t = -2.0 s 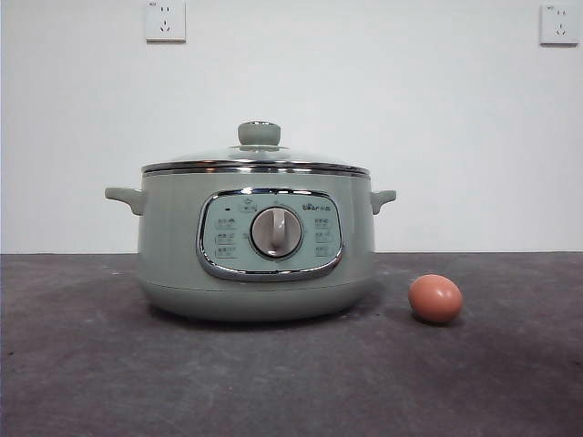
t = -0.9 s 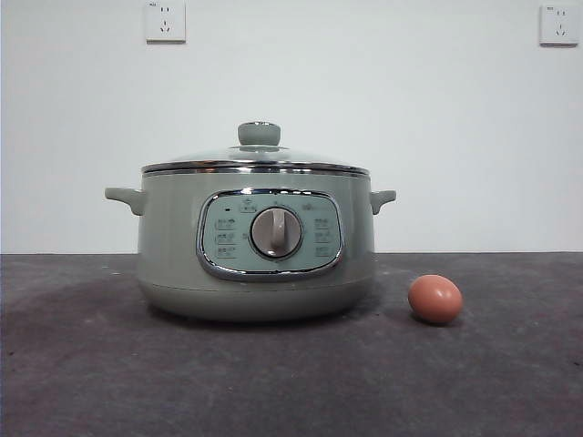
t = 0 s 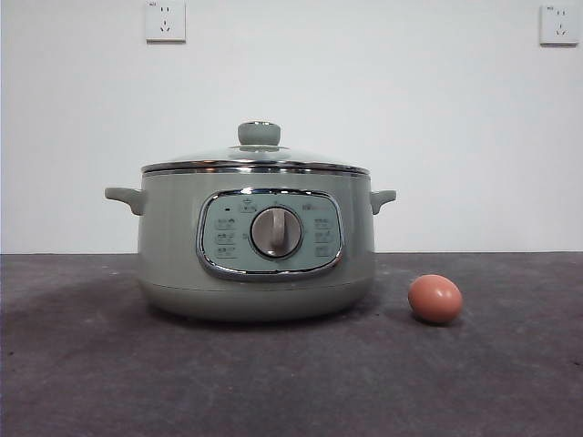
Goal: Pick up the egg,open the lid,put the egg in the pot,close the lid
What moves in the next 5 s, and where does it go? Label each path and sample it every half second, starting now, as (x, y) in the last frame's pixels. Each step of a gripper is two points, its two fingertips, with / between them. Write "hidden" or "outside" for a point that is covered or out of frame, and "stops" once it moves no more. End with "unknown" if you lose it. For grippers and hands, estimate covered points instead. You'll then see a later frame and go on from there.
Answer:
glass pot lid: (256, 153) (256, 153) (256, 153) (256, 153) (256, 153) (256, 153) (253, 131) (185, 50) (64, 3) (22, 3) hidden
left gripper: outside outside (231, 96)/(283, 71) (231, 149)/(285, 134) (232, 148)/(282, 136) (243, 143)/(280, 137) (240, 116)/(277, 111) (230, 52)/(270, 47) outside outside outside
right gripper: outside outside outside outside outside outside outside outside (468, 107)/(544, 153) (410, 257)/(487, 273) (404, 300)/(462, 298)

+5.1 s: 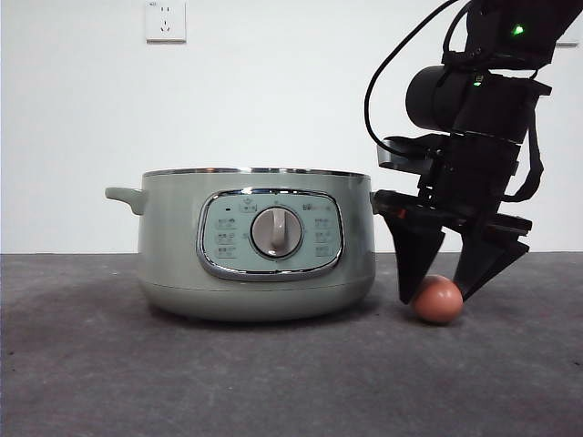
glass pot lid: hidden hidden hidden hidden hidden hidden hidden (48, 8) (114, 29) (193, 71) (254, 124)
brown egg: (435, 299) (446, 296) (431, 146) (332, 76) hidden hidden hidden hidden hidden hidden hidden
right gripper: (404, 303)/(460, 300) (418, 300)/(468, 295) (405, 147)/(453, 148) (298, 101)/(337, 109) (257, 205)/(289, 204) (250, 232)/(291, 233) (244, 168)/(302, 181) (251, 24)/(316, 51) outside outside outside

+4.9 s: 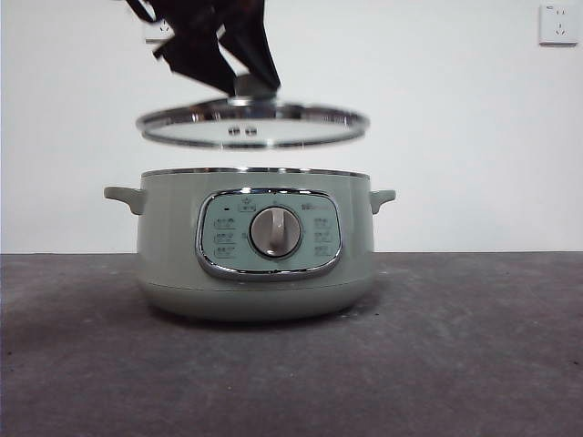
glass pot lid: (252, 117) (261, 150) (256, 153) stops
left gripper: (238, 95)/(278, 88) (249, 140)/(286, 134) (243, 143)/(281, 138) (236, 147)/(285, 136) (227, 127)/(281, 111) outside outside outside outside outside outside

